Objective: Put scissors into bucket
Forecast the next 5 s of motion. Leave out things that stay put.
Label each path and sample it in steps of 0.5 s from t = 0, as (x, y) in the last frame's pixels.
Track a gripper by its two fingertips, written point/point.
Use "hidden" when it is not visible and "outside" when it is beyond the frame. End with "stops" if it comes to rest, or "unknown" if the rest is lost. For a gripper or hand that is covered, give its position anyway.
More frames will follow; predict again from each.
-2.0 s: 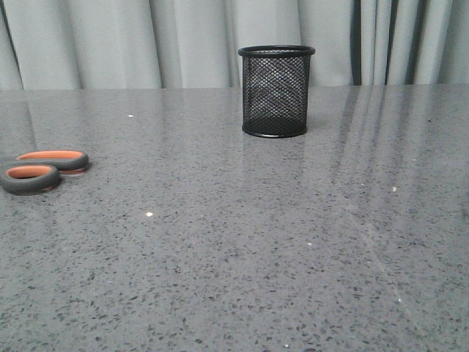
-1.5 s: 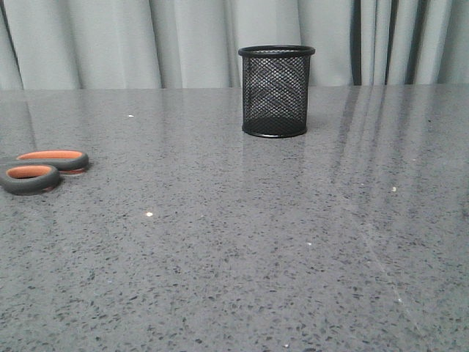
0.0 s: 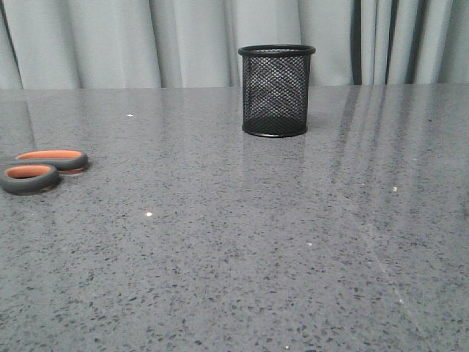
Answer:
robot's left gripper: outside outside outside outside outside outside outside outside outside outside (4, 95)/outside

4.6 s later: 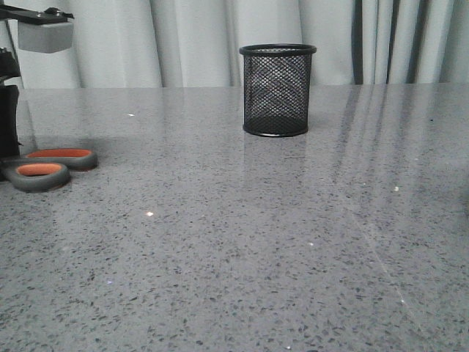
grey and orange scissors: (43, 167) hidden hidden hidden hidden hidden hidden hidden (298, 21) (298, 32) (299, 41)
robot's left gripper: outside (10, 63)/(2, 71) outside outside outside outside outside outside stops

